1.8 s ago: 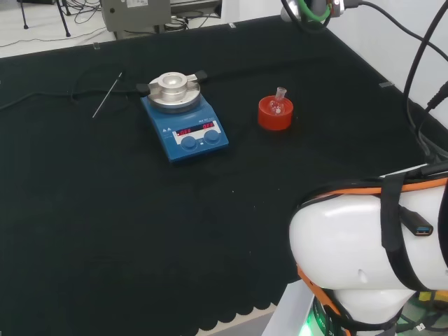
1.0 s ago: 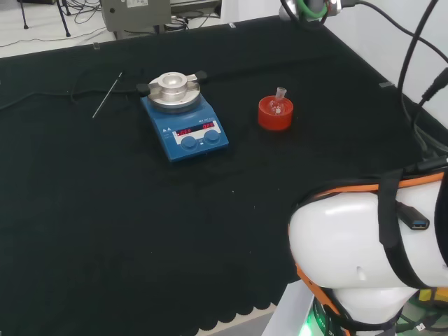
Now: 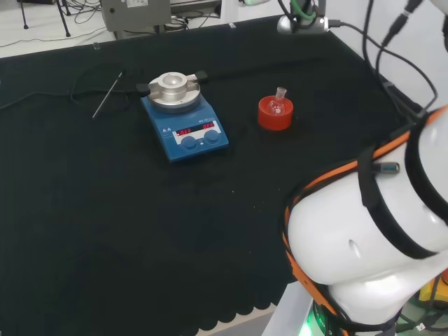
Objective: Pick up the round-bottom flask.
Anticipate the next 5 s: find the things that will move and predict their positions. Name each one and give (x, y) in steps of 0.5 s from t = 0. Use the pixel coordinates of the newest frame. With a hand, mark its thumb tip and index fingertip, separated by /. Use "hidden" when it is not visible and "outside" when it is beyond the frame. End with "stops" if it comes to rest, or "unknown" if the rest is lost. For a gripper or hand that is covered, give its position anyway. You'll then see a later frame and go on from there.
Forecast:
five-fingered robot hand: (242, 1)/(265, 0) (254, 18)/(274, 16) (265, 35)/(284, 32) (274, 53)/(291, 49) (272, 75)/(289, 68) (272, 91)/(289, 81) (275, 97)/(291, 86) (271, 99)/(287, 88) stops

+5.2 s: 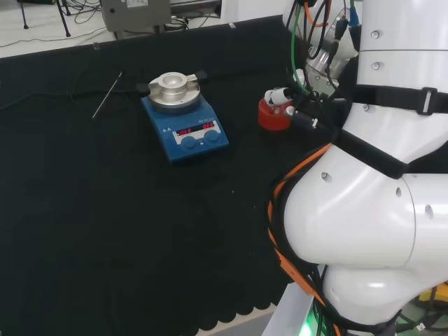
five-fingered robot hand: (267, 99)/(283, 90) (270, 100)/(282, 88) (264, 100)/(279, 89) (260, 101)/(276, 90) (258, 102)/(273, 90) (258, 102)/(272, 90) (263, 101)/(272, 91) (264, 99)/(274, 88) (267, 98)/(280, 86) (272, 99)/(287, 87) (270, 101)/(282, 91)

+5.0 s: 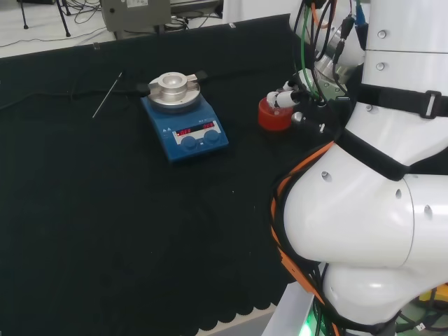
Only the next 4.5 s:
small glass round-bottom flask: (275, 104) (275, 104) (275, 104) (275, 104) (275, 104) (275, 102) (275, 98) (276, 94) (277, 86) (277, 82)
five-fingered robot hand: (270, 101)/(282, 91) (269, 101)/(277, 93) (271, 100)/(278, 93) (270, 100)/(277, 93) (268, 102)/(275, 93) (270, 101)/(274, 92) (270, 97)/(273, 88) (270, 91)/(274, 83) (272, 84)/(275, 75) (274, 79)/(277, 70)

